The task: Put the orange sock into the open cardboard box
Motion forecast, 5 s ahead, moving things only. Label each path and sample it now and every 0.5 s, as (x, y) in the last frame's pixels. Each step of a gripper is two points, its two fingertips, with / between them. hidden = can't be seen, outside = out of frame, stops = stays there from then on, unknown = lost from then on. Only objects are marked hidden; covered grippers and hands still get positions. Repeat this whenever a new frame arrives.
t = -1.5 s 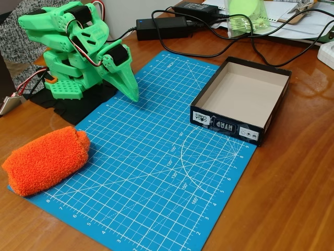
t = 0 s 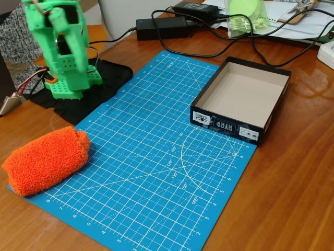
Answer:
orange sock: (46, 161) (46, 161) (48, 157) (50, 154) (60, 139) (113, 96) (155, 83) (190, 88) (225, 94) (238, 96) (236, 96)
gripper: (55, 78)/(69, 79) (15, 122)/(14, 131) (15, 159)/(9, 171) (56, 146)/(58, 158) (57, 138)/(58, 140) (113, 92)/(114, 92) (197, 45)/(198, 44) (224, 52)/(225, 51) (228, 55)/(244, 45) (192, 61)/(216, 46) (137, 77)/(138, 76)

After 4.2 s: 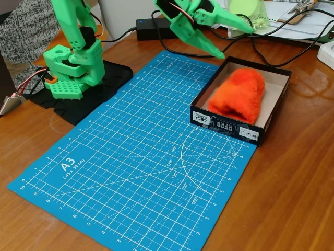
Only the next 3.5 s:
gripper: (226, 57)/(252, 41) (148, 66)/(163, 58) (134, 85)/(135, 85) (132, 96)/(132, 96) (132, 96)/(132, 96) (136, 97)/(136, 97) stops

